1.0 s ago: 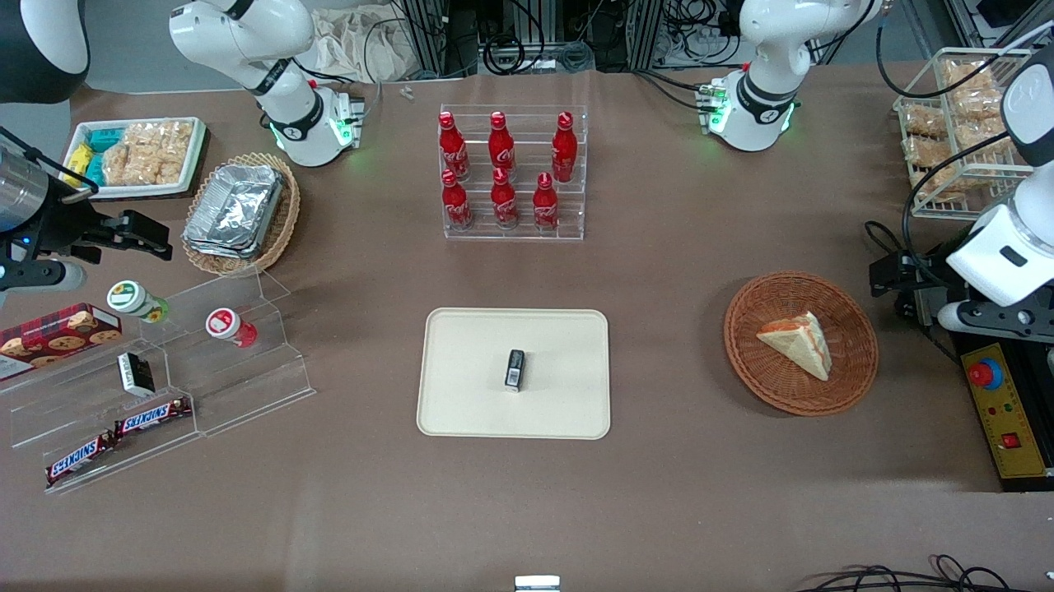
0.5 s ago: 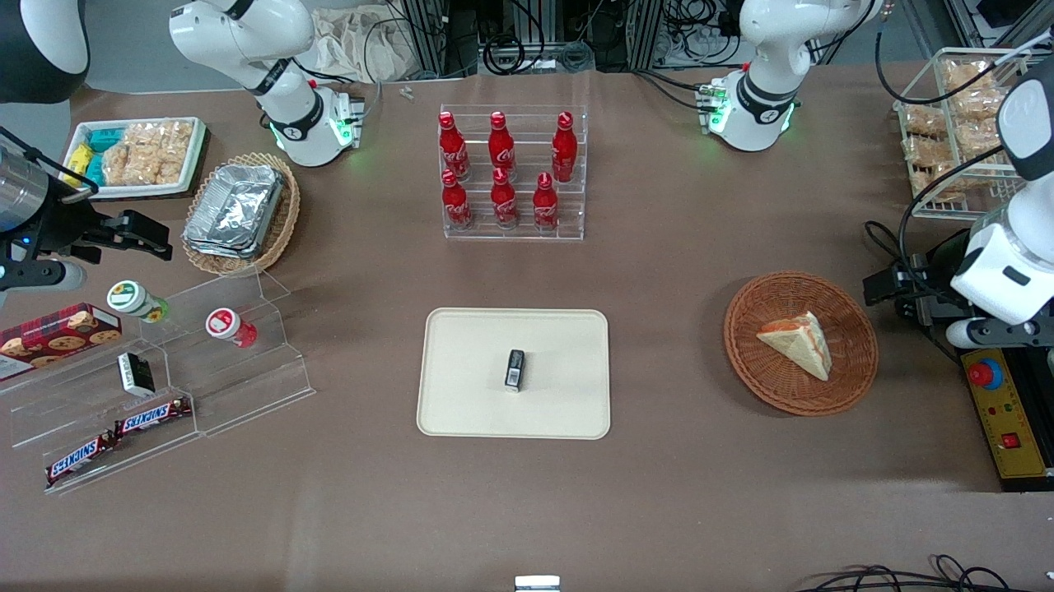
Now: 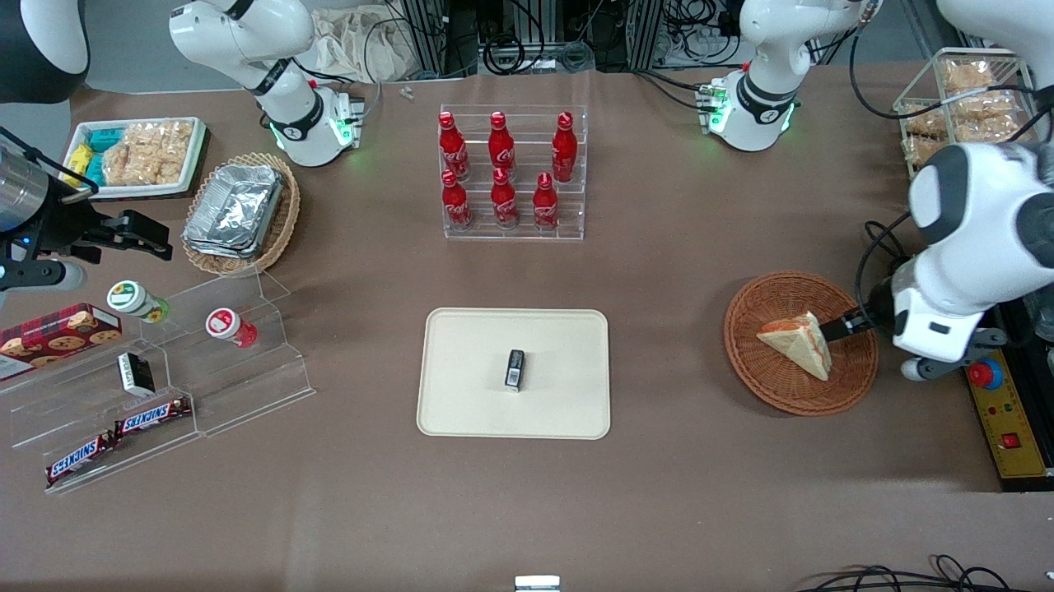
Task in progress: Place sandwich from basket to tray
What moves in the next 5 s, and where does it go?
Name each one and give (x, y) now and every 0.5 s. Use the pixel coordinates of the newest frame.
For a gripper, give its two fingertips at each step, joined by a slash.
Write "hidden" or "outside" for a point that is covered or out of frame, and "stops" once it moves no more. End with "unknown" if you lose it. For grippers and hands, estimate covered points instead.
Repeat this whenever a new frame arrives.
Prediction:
gripper: (831, 342)/(877, 320) (805, 344)/(833, 311) (812, 343)/(836, 307) (800, 351)/(819, 316) (801, 355)/(808, 340) (817, 354)/(823, 343) (791, 336)/(802, 330) (652, 349)/(662, 348) (581, 382)/(590, 381) (577, 386)/(594, 385) (560, 390)/(605, 386)

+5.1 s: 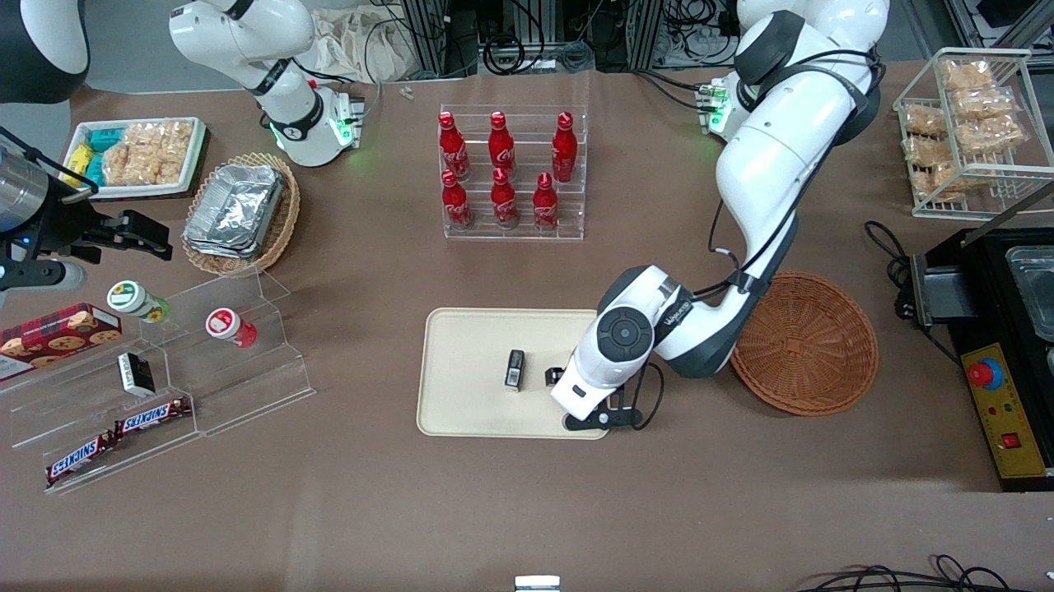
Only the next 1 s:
gripper: (561, 392)/(606, 388) (643, 403)/(694, 389) (740, 365)/(798, 356)

